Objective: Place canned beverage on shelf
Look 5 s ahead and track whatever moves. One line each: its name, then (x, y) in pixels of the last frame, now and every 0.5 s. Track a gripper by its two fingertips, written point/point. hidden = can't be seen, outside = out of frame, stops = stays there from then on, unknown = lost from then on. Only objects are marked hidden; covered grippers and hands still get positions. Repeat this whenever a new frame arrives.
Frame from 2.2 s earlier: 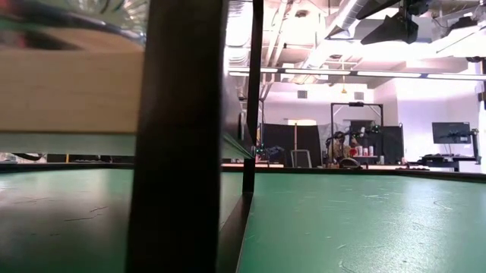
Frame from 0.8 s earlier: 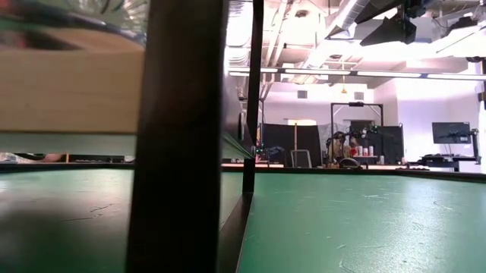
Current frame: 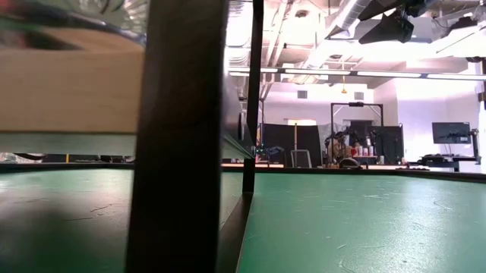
right gripper: (359, 20)/(358, 43) (358, 19)/(358, 42) (358, 19)/(358, 42) (371, 5)/(354, 30) outside outside outside outside outside outside outside

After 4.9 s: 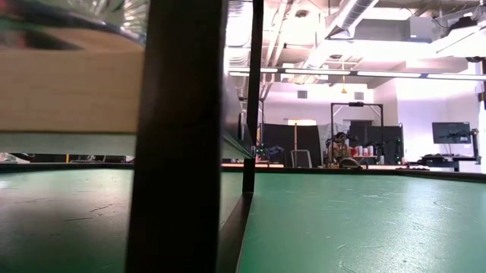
slim blue beverage can: hidden (444, 78) (297, 85) (258, 112) (250, 129) (247, 136) (247, 136) (247, 136) (246, 136) (245, 136) (241, 133)
left gripper: outside outside outside outside outside outside outside (267, 58)/(248, 80) (265, 84)/(248, 93) (262, 100)/(246, 101) (250, 97)/(239, 98)
right gripper: outside outside (307, 52)/(323, 61) (264, 78)/(278, 86) (254, 91)/(268, 101) (272, 63)/(281, 81) (319, 43)/(323, 65) (373, 45)/(374, 67) (394, 47)/(392, 69) stops

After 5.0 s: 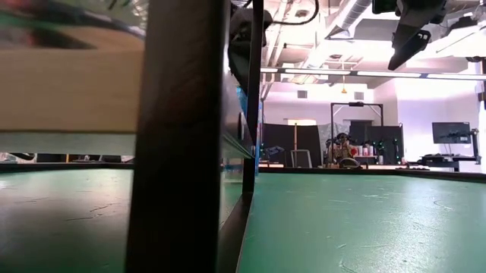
right gripper: (393, 48)/(390, 69) (378, 40)/(383, 65) (350, 9)/(359, 44) (351, 3)/(358, 40) (352, 1)/(358, 39) (352, 1)/(358, 39) (352, 1)/(358, 39) (352, 1)/(358, 39) (352, 1)/(357, 39) (363, 0)/(356, 27) outside

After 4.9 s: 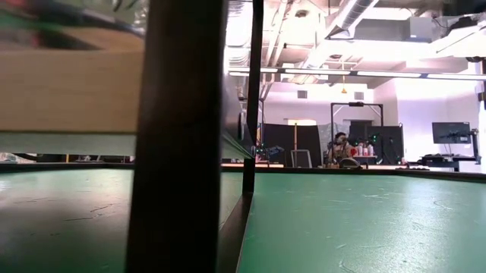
slim white beverage can: hidden hidden hidden hidden (448, 99) (306, 109) (250, 128) (235, 133) stops
right gripper: outside outside outside outside (438, 53)/(468, 58) (300, 72)/(325, 76) (247, 93)/(271, 94) (236, 71)/(261, 85) (294, 29)/(308, 45) (353, 30)/(363, 42) (383, 45)/(392, 61)

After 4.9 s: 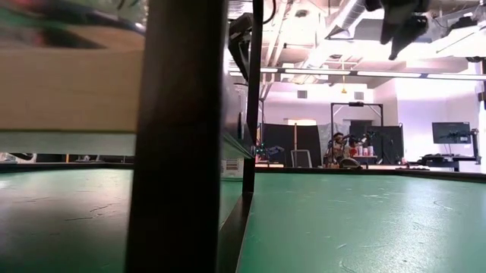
slim white beverage can: (233, 133) (243, 131) (237, 132) (233, 133) (233, 133) (233, 133) (233, 133) (233, 133) (231, 131) (230, 129) (229, 127)
left gripper: (251, 84)/(216, 86) (266, 86)/(224, 85) (259, 72)/(218, 72) (254, 63)/(214, 63) (259, 69)/(218, 71) (261, 79)/(221, 81) (256, 83)/(220, 85) (251, 86)/(219, 89) (242, 85)/(225, 87) (232, 84)/(230, 86) (226, 82)/(233, 84)

